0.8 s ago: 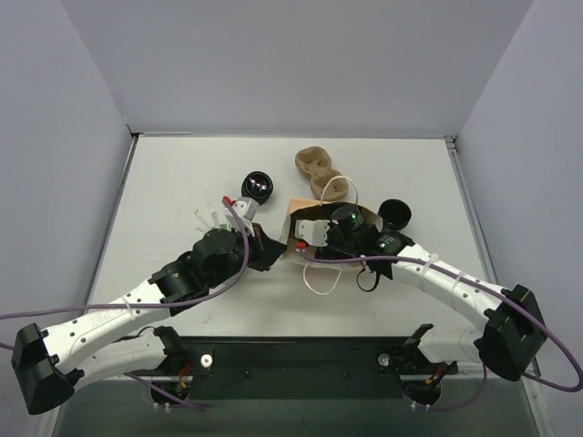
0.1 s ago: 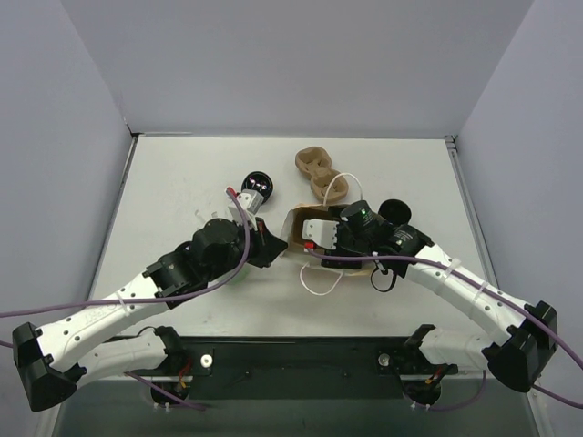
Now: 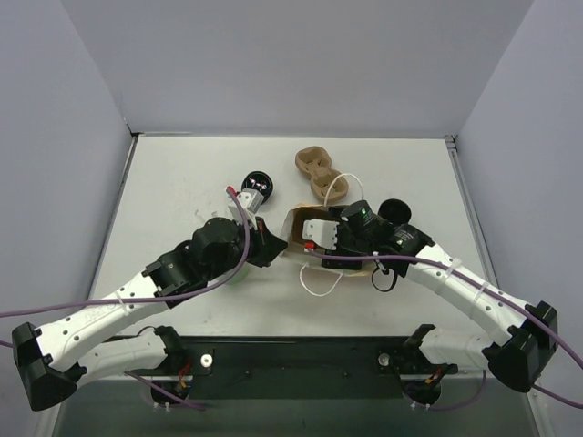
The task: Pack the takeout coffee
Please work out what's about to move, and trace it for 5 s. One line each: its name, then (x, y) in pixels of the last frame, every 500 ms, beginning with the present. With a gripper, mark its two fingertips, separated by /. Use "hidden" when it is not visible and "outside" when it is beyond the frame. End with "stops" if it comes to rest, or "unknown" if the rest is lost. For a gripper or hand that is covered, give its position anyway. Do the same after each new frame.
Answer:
brown paper bag with white handles: (329, 239) (328, 238) (327, 238) (328, 234) (330, 227) (331, 221) stops
white wrapped straw: (220, 240) hidden hidden hidden hidden (220, 240) (220, 240) (220, 240) (220, 240) (215, 235) (238, 173)
robot's left gripper: (285, 243)/(285, 243) (286, 240)/(286, 240) (285, 240)/(285, 240) (284, 239)/(284, 239) (281, 224)/(289, 225) (260, 205)/(275, 205) (211, 219)/(228, 216) (204, 222)/(220, 220) (210, 220)/(213, 220) (201, 204)/(203, 204) (205, 144)/(207, 144)
robot's right gripper: (342, 253)/(346, 224) (338, 261)/(342, 234) (337, 254)/(341, 234) (335, 245)/(340, 227) (336, 225)/(342, 212) (338, 199)/(347, 186) (347, 165)/(371, 150) (342, 176)/(371, 157) (339, 183)/(366, 161) stops

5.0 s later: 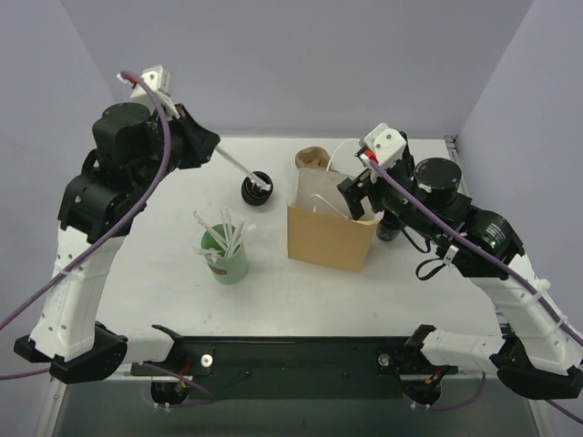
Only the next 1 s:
white wrapped straw: (240, 167) (299, 170) hidden
robot's left gripper: (215, 137)/(218, 137) (285, 135)/(287, 135) (270, 163)/(303, 167)
robot's right gripper: (339, 184)/(367, 159) (348, 181)/(378, 156) (347, 187)/(387, 176)

